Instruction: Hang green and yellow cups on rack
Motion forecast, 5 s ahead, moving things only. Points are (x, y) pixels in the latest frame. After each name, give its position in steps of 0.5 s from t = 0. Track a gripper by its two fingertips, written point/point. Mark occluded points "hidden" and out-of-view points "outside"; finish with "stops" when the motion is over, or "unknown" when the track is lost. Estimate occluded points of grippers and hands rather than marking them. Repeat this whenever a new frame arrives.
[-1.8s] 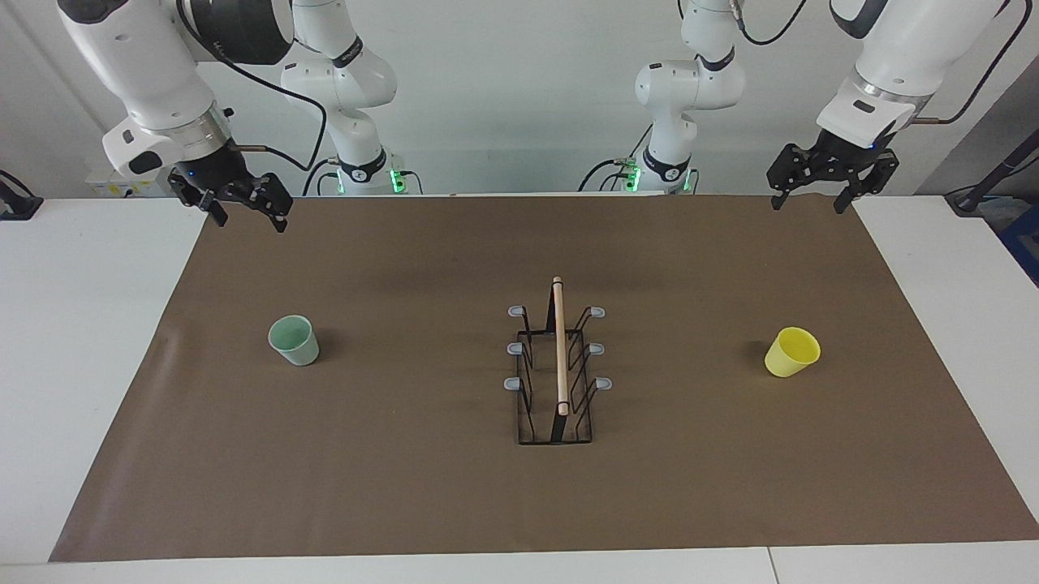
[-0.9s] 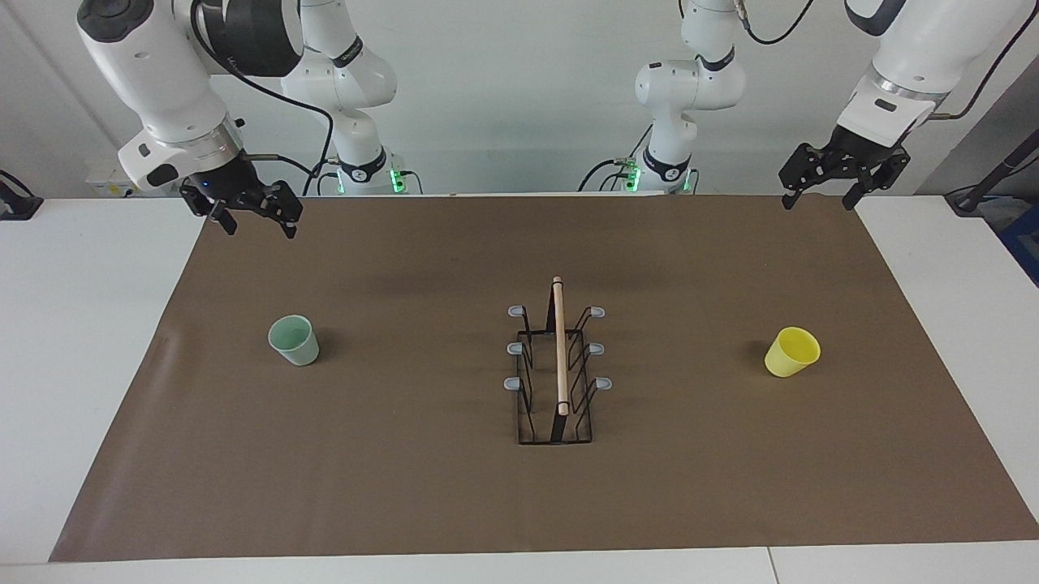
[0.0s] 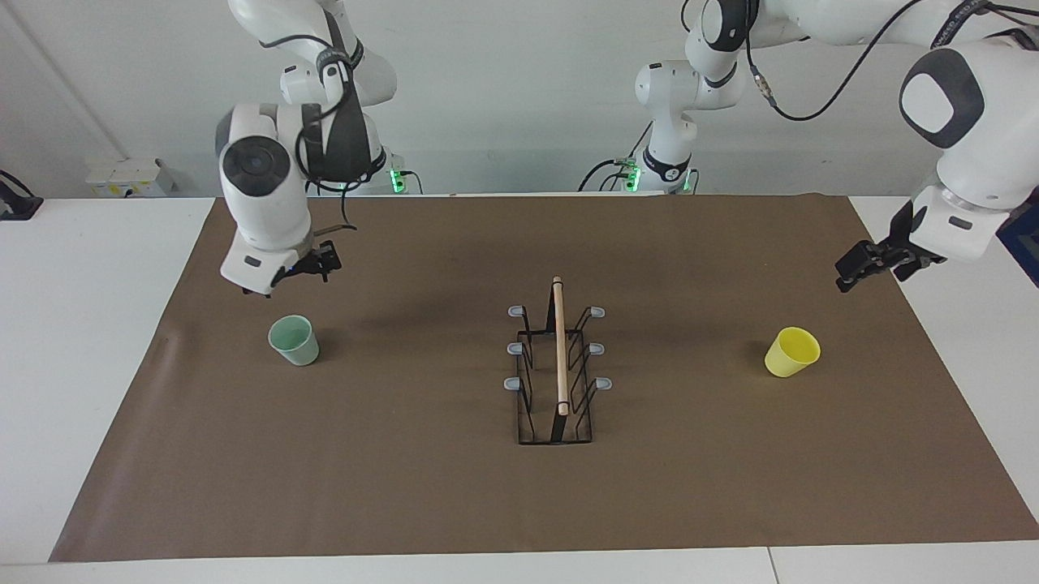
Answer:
robot's left gripper: (847, 287)/(900, 276) (895, 328)/(928, 305) (903, 341)/(904, 306) (883, 345)/(865, 308) (881, 361)/(847, 324) (851, 362)/(814, 328) (823, 359)/(784, 330) (816, 368)/(775, 341) (821, 369)/(778, 343) (806, 380)/(763, 354) (806, 380)/(763, 356)
robot's right gripper: (270, 293)/(322, 279) (295, 339)/(320, 303) (305, 343)/(305, 303) (317, 343)/(311, 304) (319, 345)/(316, 307) (307, 349)/(306, 311) (300, 352)/(301, 315) (292, 360)/(292, 323) (283, 360)/(285, 332) (272, 353)/(286, 328) (298, 345)/(319, 321)

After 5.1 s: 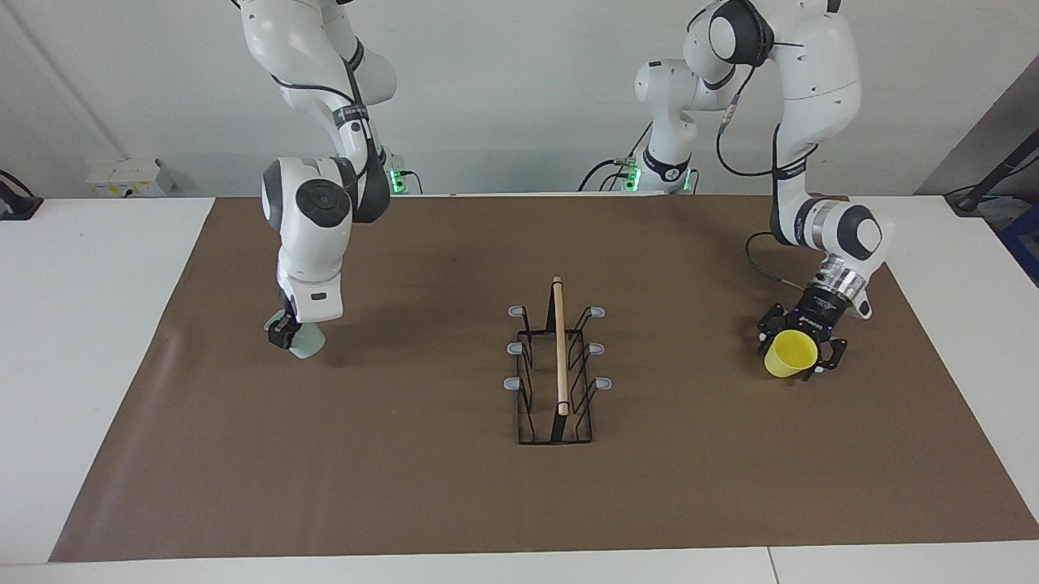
green cup: (297, 334) (366, 321) (399, 311) (432, 294) (468, 285) (501, 283) (508, 291) (514, 294) (521, 298) (523, 301) (522, 307)
yellow cup: (791, 354) (801, 350) (822, 334) (841, 303) (858, 279) (845, 263) (808, 267) (783, 262) (758, 258) (719, 257) (693, 266)
robot's left gripper: (805, 380)/(764, 357) (807, 378)/(775, 360) (830, 364)/(795, 346) (855, 333)/(820, 317) (876, 309)/(847, 290) (862, 294)/(843, 273) (825, 298)/(815, 275) (793, 293)/(790, 267) (763, 284)/(763, 258) (729, 282)/(732, 256) (706, 290)/(708, 264)
robot's right gripper: (306, 345)/(327, 322) (354, 338)/(379, 311) (389, 332)/(413, 301) (426, 316)/(451, 284) (461, 305)/(487, 274) (498, 303)/(521, 273) (506, 310)/(528, 280) (522, 314)/(542, 286) (520, 317)/(541, 289) stops

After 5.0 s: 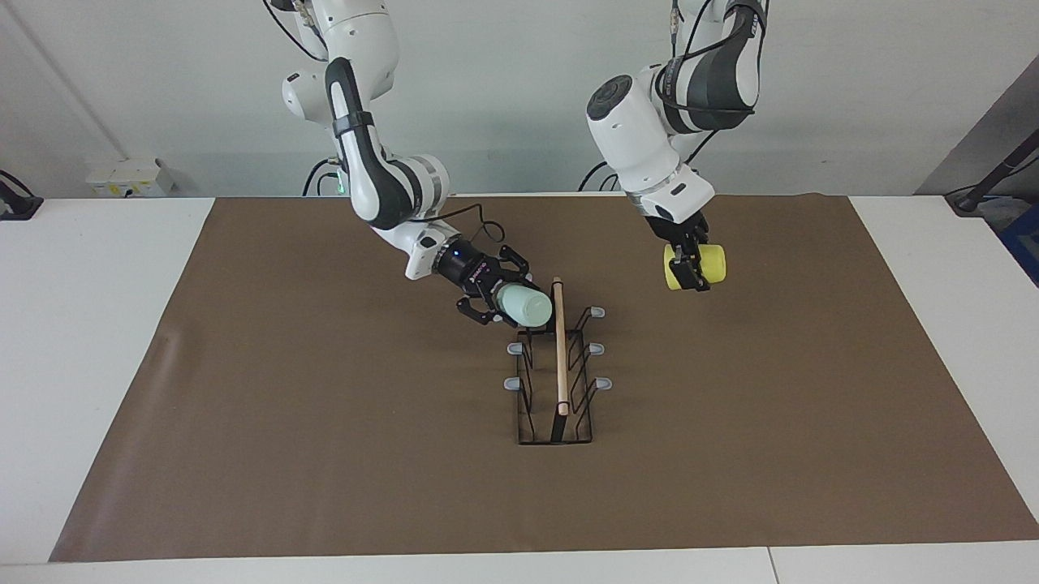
green cup: (523, 305) (518, 322) stops
yellow cup: (695, 266) (672, 262) (657, 270) (638, 290) (619, 300) (611, 300) (602, 304) (591, 328) stops
robot's left gripper: (708, 290)/(711, 264) (683, 287)/(687, 262) (666, 296)/(671, 270) (646, 322)/(651, 296) (628, 325)/(635, 299) (619, 325)/(627, 299) (611, 323)/(620, 296) (590, 319)/(605, 284) (593, 312)/(608, 276) (641, 300)/(657, 260) (709, 289)/(736, 255)
robot's right gripper: (519, 323)/(541, 295) (510, 327)/(539, 288) (456, 337)/(494, 301) (373, 357)/(414, 322) (303, 367)/(345, 333) (225, 368)/(275, 336) (196, 358)/(254, 332) (208, 320)/(268, 305) (238, 262)/(296, 260) (210, 213)/(264, 216) (209, 214)/(264, 216)

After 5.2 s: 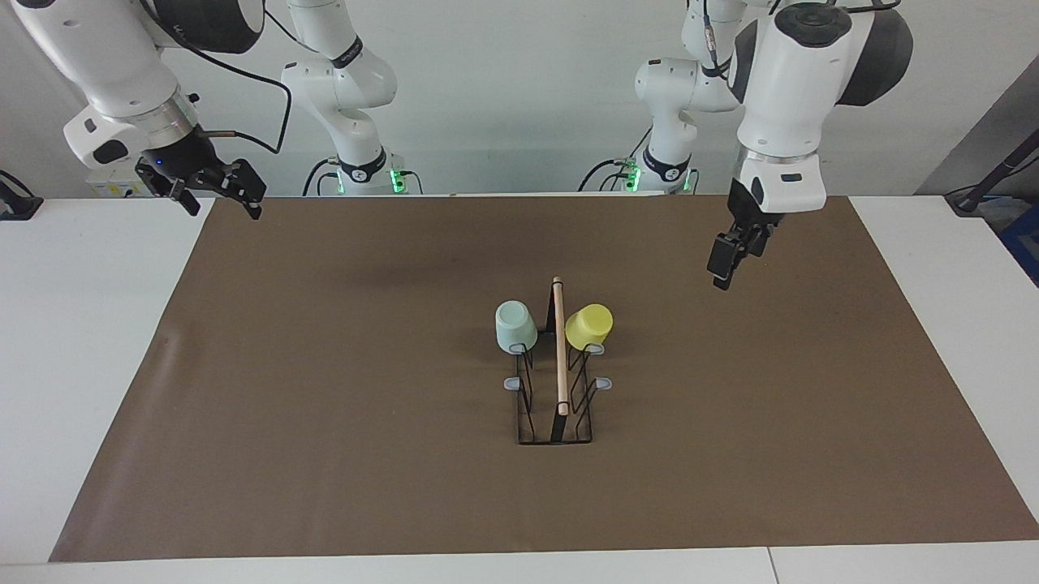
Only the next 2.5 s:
robot's left gripper: (732, 281)/(767, 254) (778, 254)/(823, 245) (774, 226)/(825, 221) (788, 213)/(840, 209) (784, 201)/(838, 199) (784, 199)/(838, 197)
robot's right gripper: (197, 211)/(254, 214) (199, 212)/(257, 214) (206, 212)/(264, 215) (216, 212)/(273, 215) (226, 212)/(283, 214) (227, 212)/(284, 214)

